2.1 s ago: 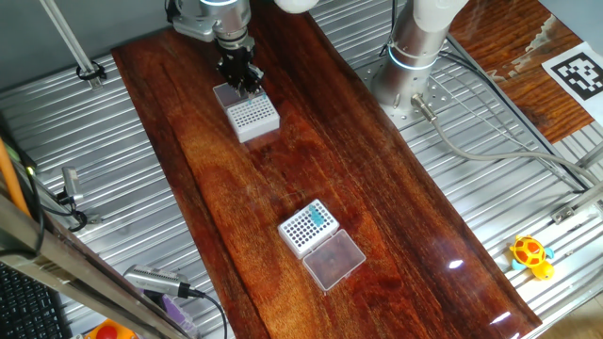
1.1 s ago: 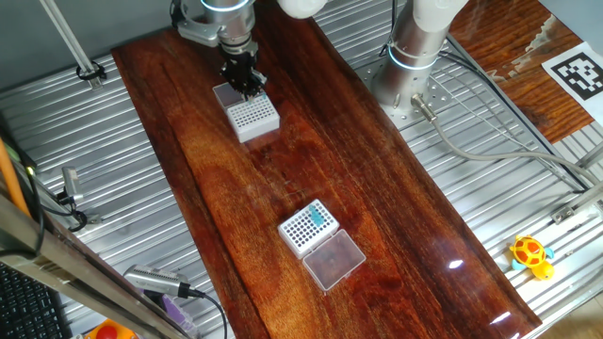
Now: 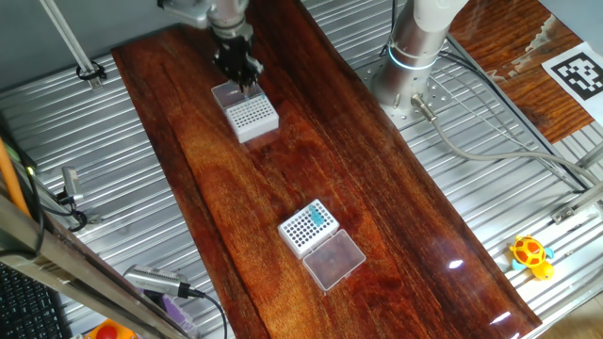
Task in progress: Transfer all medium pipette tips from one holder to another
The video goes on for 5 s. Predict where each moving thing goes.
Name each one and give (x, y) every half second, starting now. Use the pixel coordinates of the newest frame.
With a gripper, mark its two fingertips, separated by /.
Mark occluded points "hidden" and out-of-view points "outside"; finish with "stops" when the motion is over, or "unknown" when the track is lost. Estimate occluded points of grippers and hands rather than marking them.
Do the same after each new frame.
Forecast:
blue pipette tip: (248, 92) (256, 121) (272, 153) (284, 170) (295, 186) (308, 208) stops
gripper: (246, 99)/(245, 98) (261, 130)/(260, 129) (275, 155)/(273, 154) (280, 159)/(279, 158) (301, 193)/(299, 192) (306, 201)/(304, 200) (307, 202)/(305, 201) (309, 204)/(307, 203) (308, 204)/(306, 203) (307, 207)/(304, 204) (304, 204)/(297, 199)

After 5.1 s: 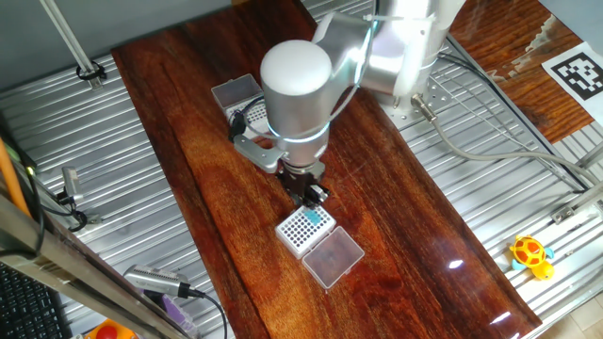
gripper: (305, 205)/(299, 200) (295, 173)/(288, 169) (294, 141)/(287, 138) (290, 143)/(284, 139) (275, 109)/(269, 106) (269, 94)/(262, 91) (264, 94)/(257, 92) (260, 94)/(254, 91) (264, 95)/(258, 92) stops

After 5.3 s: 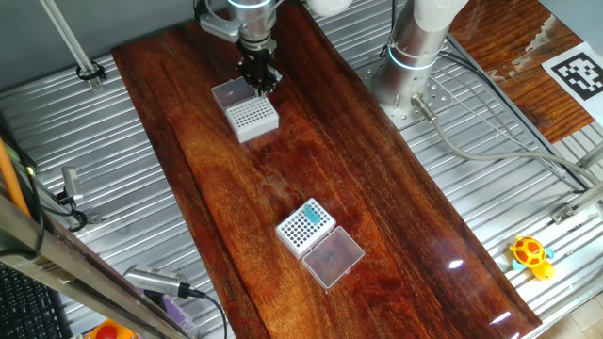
blue pipette tip: (263, 97) (263, 97) (263, 97) (263, 91) (263, 83) (262, 84) (262, 86) (272, 111) (287, 145) (288, 146) (290, 151)
gripper: (263, 96)/(260, 94) (263, 96)/(260, 94) (263, 96)/(260, 94) (260, 89)/(259, 89) (260, 79)/(258, 79) (261, 78)/(259, 77) (261, 81)/(259, 80) (272, 110)/(270, 109) (286, 138)/(285, 137) stops

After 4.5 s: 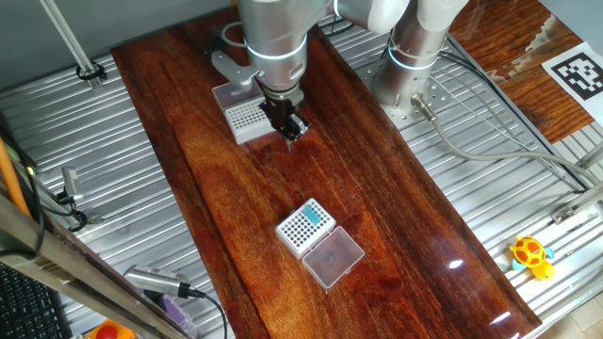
blue pipette tip: (288, 146) (290, 151) (297, 173) (298, 196) (299, 205) (302, 208) stops
gripper: (288, 139)/(286, 138) (287, 140)/(285, 139) (296, 177)/(294, 176) (296, 192)/(295, 191) (297, 200)/(295, 198) (300, 201)/(298, 199) (302, 201)/(300, 199) (303, 200)/(302, 198) (306, 201)/(299, 196) (295, 170)/(288, 166) (288, 137)/(281, 134)

